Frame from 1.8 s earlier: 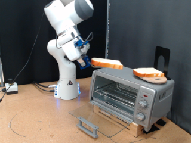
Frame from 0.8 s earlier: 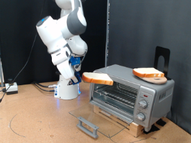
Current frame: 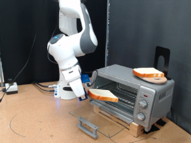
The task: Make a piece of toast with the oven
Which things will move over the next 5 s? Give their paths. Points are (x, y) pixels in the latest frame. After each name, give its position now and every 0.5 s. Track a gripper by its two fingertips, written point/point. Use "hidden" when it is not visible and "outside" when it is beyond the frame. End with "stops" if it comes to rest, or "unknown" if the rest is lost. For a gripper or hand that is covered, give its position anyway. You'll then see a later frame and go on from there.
slice of bread: (103, 95) (117, 93) (122, 91) (119, 90) (114, 90) (115, 91) (119, 91) (118, 91) (117, 92) (118, 92) (120, 91)
spatula with blue grip block: (86, 94) (102, 93) (107, 90) (104, 87) (98, 86) (100, 86) (105, 87) (101, 88) (98, 88) (97, 88) (99, 87)
gripper: (83, 97)/(82, 93) (100, 96)/(98, 93) (107, 92)/(103, 89) (104, 88)/(100, 86) (96, 87)/(92, 85) (97, 89)/(94, 86) (106, 89)/(102, 87) (104, 89)/(100, 87) (96, 91)/(92, 88) (94, 91)/(91, 88) (99, 89)/(96, 87)

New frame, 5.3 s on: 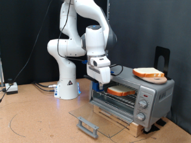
spatula with blue grip block: (101, 86) (94, 86) (85, 86) (85, 80) (91, 65) (96, 59) (106, 55) (114, 55) (115, 60) (115, 64) (115, 66)
gripper: (100, 89)/(97, 86) (93, 88)/(91, 86) (79, 89)/(78, 86) (85, 83)/(83, 81) (90, 67)/(89, 66) (92, 62)/(90, 61) (108, 55)/(103, 54) (117, 55)/(111, 54) (116, 62)/(111, 61) (117, 65)/(112, 63) (122, 66)/(111, 63)

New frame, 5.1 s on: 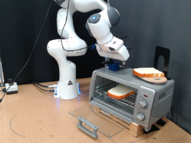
gripper: (122, 64)/(112, 62) (123, 53)/(112, 54) (115, 53)/(106, 54) (100, 52)/(91, 52) (87, 62)/(79, 60) (86, 65)/(82, 61) (84, 71)/(87, 63) (80, 71)/(84, 58) (73, 77)/(79, 63) (60, 87)/(69, 73) (49, 94)/(59, 79)

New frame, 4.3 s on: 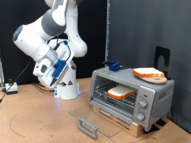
glass oven door with handle: (99, 120) (99, 120) (99, 120) (99, 120) (99, 120) (99, 120) (99, 120) (100, 117) (101, 109) (107, 99) (114, 94)
gripper: (65, 84)/(74, 70) (52, 90)/(61, 75) (51, 95)/(61, 80) (56, 108)/(65, 94) (60, 111)/(68, 96) (62, 120)/(70, 106) (72, 119)/(79, 105) (78, 110)/(81, 95) (79, 98)/(80, 83) (85, 90)/(86, 75) (96, 84)/(96, 70)

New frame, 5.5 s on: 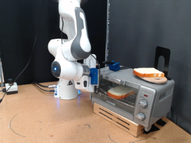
gripper: (98, 82)/(99, 67) (87, 89)/(91, 75) (82, 92)/(87, 77) (88, 95)/(92, 79) (91, 98)/(95, 81) (96, 102)/(98, 84) (100, 109)/(103, 91) (104, 117)/(107, 99) (111, 122)/(114, 104) (122, 125)/(124, 108) (126, 126)/(128, 109)

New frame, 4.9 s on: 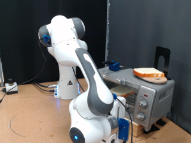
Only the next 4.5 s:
gripper: (126, 126)/(128, 109) (130, 125)/(131, 108) (134, 124)/(136, 107) (137, 122)/(138, 108) (136, 118)/(136, 116) (135, 115)/(135, 115) (135, 114)/(135, 114) (134, 123)/(134, 113) (137, 128)/(138, 111) (138, 127)/(139, 110)

